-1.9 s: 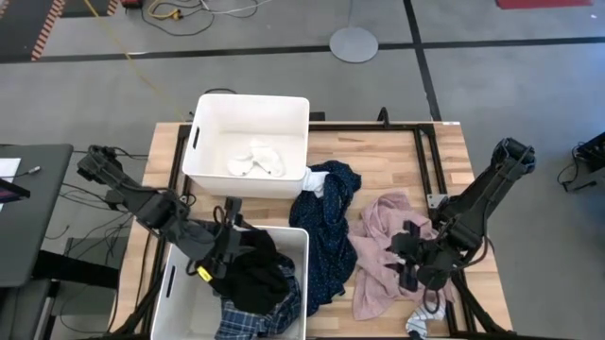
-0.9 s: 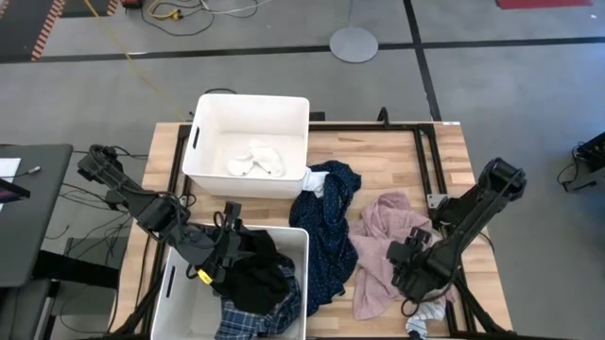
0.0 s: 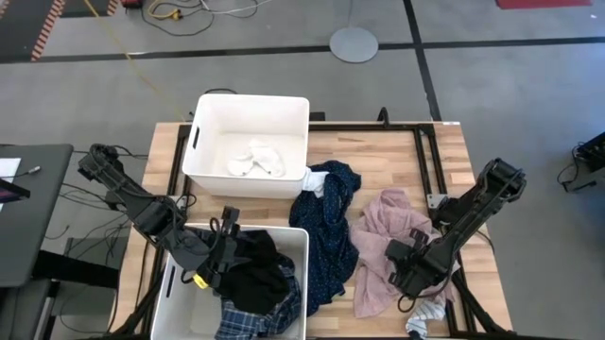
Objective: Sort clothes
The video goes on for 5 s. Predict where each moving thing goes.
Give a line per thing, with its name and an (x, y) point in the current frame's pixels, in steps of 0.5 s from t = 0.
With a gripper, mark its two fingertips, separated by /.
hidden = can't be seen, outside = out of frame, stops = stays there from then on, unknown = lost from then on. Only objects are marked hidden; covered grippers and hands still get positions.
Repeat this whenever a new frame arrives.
pink shirt: (392, 253) (385, 252) (364, 248) (351, 245) (338, 242) (332, 248) (312, 253) (280, 253) (248, 253) (264, 255) (272, 255)
robot's left gripper: (257, 242)/(252, 258) (259, 243)/(254, 259) (267, 243)/(262, 261) (286, 218)/(281, 249) (322, 205)/(315, 238) (330, 235)/(322, 251) (306, 240)/(305, 241) (227, 226)/(227, 227) (213, 249)/(213, 250) (234, 265)/(234, 266) (253, 270)/(252, 271)
robot's right gripper: (396, 256)/(396, 255) (379, 248)/(379, 248) (365, 234)/(365, 234) (347, 225)/(347, 225) (333, 221)/(333, 220) (316, 224)/(316, 223) (322, 227)/(322, 221) (344, 227)/(344, 211) (361, 225)/(363, 210) (377, 241)/(379, 226) (367, 251)/(369, 237)

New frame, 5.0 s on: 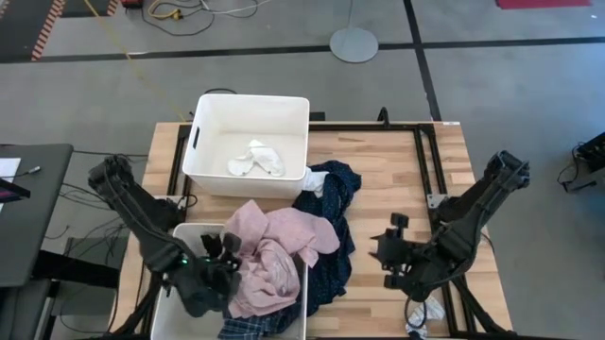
pink shirt: (272, 255) (275, 254) (275, 251) (273, 248) (272, 250) (270, 252) (272, 252) (270, 260) (266, 273) (264, 281) (263, 279)
robot's left gripper: (253, 270)/(252, 271) (262, 266)/(261, 267) (263, 259)/(263, 261) (267, 259)/(266, 261) (269, 262)/(268, 266) (265, 258)/(261, 274) (238, 244)/(235, 262) (238, 214)/(237, 233) (255, 232)/(251, 259) (275, 235)/(269, 258) (251, 276)/(250, 276)
robot's right gripper: (367, 251)/(369, 237) (342, 255)/(344, 239) (324, 259)/(326, 239) (306, 249)/(311, 230) (304, 245)/(308, 229) (305, 235)/(305, 234) (313, 231)/(313, 231) (311, 232)/(311, 232) (275, 247)/(275, 247) (278, 261)/(278, 261) (297, 258)/(296, 256)

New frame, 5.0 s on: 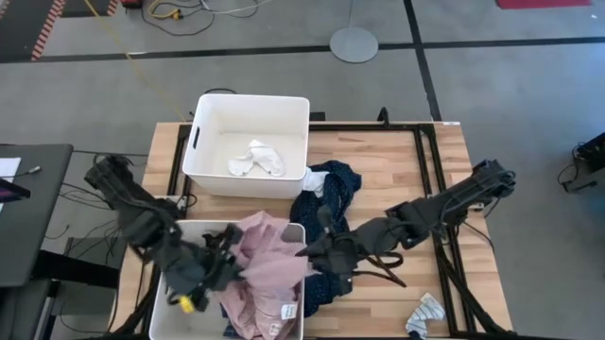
robot's left gripper: (251, 276)/(250, 276) (219, 301)/(219, 301) (228, 289)/(228, 289) (238, 272)/(235, 283) (236, 282)/(228, 302) (224, 279)/(217, 300) (229, 272)/(220, 294) (250, 265)/(242, 285) (249, 268)/(243, 286) (249, 278)/(240, 297) (238, 263)/(231, 286)
robot's right gripper: (297, 258)/(296, 256) (355, 260)/(352, 243) (382, 273)/(381, 257) (376, 286)/(376, 269) (346, 257)/(350, 238) (335, 230)/(341, 211) (337, 235)/(342, 216) (335, 231)/(340, 212) (332, 232)/(337, 213) (327, 231)/(331, 213) (320, 238)/(323, 224)

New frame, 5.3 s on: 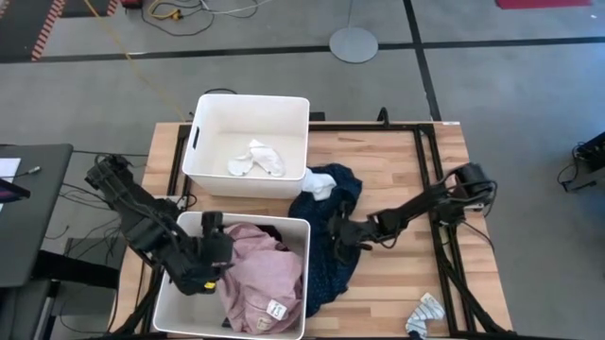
navy dotted shirt: (327, 236) (329, 238) (327, 229) (326, 220) (322, 213) (308, 215) (309, 227) (308, 230) (293, 244) (275, 263) (265, 277)
white sock: (319, 184) (320, 186) (319, 184) (318, 183) (320, 180) (330, 174) stops
robot's left gripper: (236, 242)/(233, 264) (237, 234)/(238, 256) (234, 246)/(237, 267) (235, 252)/(239, 273) (241, 221)/(251, 241) (274, 206)/(281, 238) (313, 208)/(303, 246) (311, 240)/(310, 242) (234, 250)/(234, 251) (208, 273)/(208, 274) (216, 272)/(215, 273)
robot's right gripper: (323, 233)/(323, 229) (330, 228)/(330, 227) (337, 214)/(338, 213) (339, 183)/(339, 182) (325, 197)/(325, 196) (307, 205)/(307, 204) (302, 216)/(302, 214) (299, 207)/(299, 205) (304, 212)/(303, 208) (271, 253)/(270, 250) (255, 276)/(254, 273)

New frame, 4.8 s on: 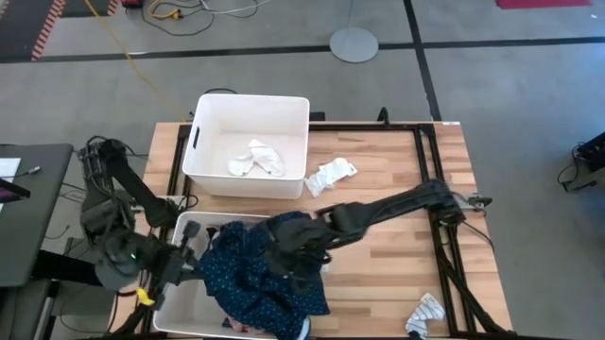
navy dotted shirt: (265, 274) (265, 280) (262, 284) (255, 285) (251, 282) (251, 282) (253, 282) (251, 284) (247, 283) stops
robot's left gripper: (213, 276)/(212, 277) (223, 266)/(222, 273) (230, 257)/(227, 276) (215, 265)/(209, 286) (221, 265)/(214, 288) (272, 275)/(264, 295) (275, 259)/(268, 276) (263, 259)/(258, 275) (258, 265)/(248, 283) (231, 273)/(220, 295) (217, 277)/(209, 298)
robot's right gripper: (259, 270)/(258, 267) (252, 281)/(251, 278) (250, 285)/(249, 282) (259, 300)/(248, 285) (288, 291)/(275, 274) (304, 282)/(293, 266) (327, 278)/(317, 260) (342, 263)/(336, 246) (353, 274)/(348, 258) (352, 279)/(350, 262) (348, 277)/(348, 260)

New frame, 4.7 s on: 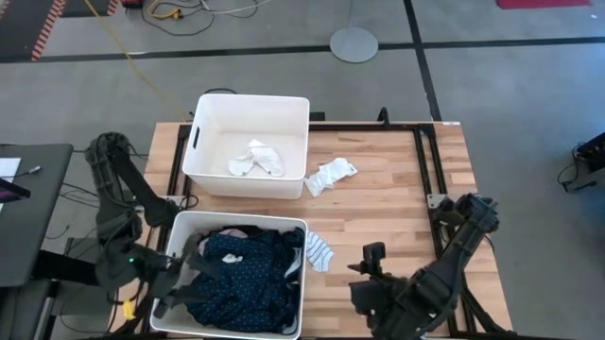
robot's left gripper: (221, 279)/(211, 300) (217, 273)/(209, 294) (210, 258)/(201, 279) (203, 256)/(194, 277) (204, 256)/(194, 277) (205, 253)/(195, 275) (209, 249)/(200, 271) (213, 249)/(206, 271) (216, 256)/(208, 279) stops
robot's right gripper: (349, 281)/(349, 264) (345, 268)/(346, 251) (354, 247)/(357, 229) (372, 215)/(375, 195) (386, 205)/(384, 183) (404, 206)/(397, 185) (427, 198)/(420, 181) (367, 245)/(363, 231) (363, 287)/(360, 274) (410, 318)/(410, 306) (420, 334)/(421, 322)

